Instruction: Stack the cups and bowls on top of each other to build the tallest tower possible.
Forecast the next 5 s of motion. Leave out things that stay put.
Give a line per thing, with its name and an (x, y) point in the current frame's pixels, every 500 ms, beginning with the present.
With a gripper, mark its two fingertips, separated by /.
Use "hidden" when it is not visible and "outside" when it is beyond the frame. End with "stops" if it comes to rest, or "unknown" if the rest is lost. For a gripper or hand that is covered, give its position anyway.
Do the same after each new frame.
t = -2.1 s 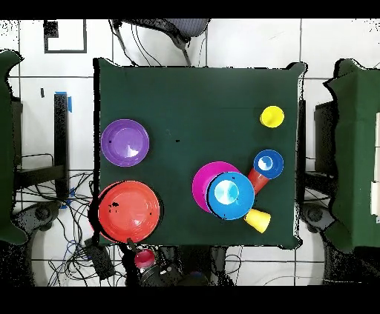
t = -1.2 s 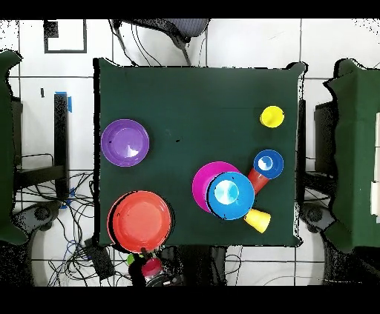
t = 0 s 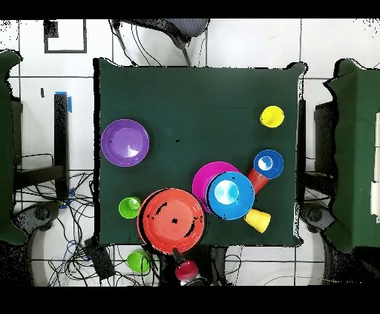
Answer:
red plate: (172, 221) (189, 214) (192, 213) (197, 211) (204, 207) (208, 202) (210, 198) (208, 195) (207, 193) (207, 191) (209, 189)
gripper: (174, 252)/(174, 252) (191, 245)/(191, 245) (194, 244)/(194, 244) (198, 243)/(198, 243) (204, 238)/(204, 238) (209, 233)/(209, 233) (210, 229)/(210, 229) (210, 227)/(210, 227) (210, 226)/(210, 226) (209, 223)/(209, 223) (211, 221)/(211, 221)

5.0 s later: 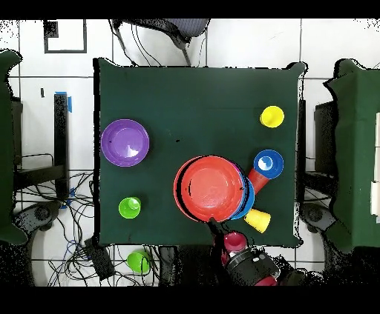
red plate: (209, 189) (209, 190) (211, 191) (214, 192) (214, 191) (215, 189) (213, 188) (210, 191) (205, 191) (201, 186) (201, 180)
gripper: (211, 221)/(211, 221) (210, 221)/(210, 221) (216, 223)/(216, 223) (217, 224)/(217, 224) (219, 223)/(219, 223) (220, 221)/(220, 221) (217, 219)/(217, 219) (215, 224)/(215, 224) (212, 223)/(212, 223) (208, 218)/(208, 218) (207, 208)/(207, 208)

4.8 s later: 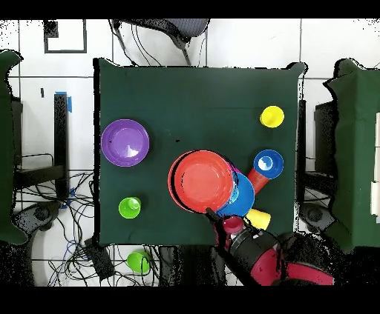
red plate: (201, 182) (200, 177) (206, 179) (227, 187) (237, 195) (228, 202) (216, 206) (214, 205) stops
gripper: (208, 212)/(208, 212) (207, 205)/(207, 205) (212, 209)/(212, 209) (234, 219)/(234, 219) (249, 227)/(249, 227) (235, 233)/(235, 233) (221, 237)/(221, 237) (221, 235)/(221, 235) stops

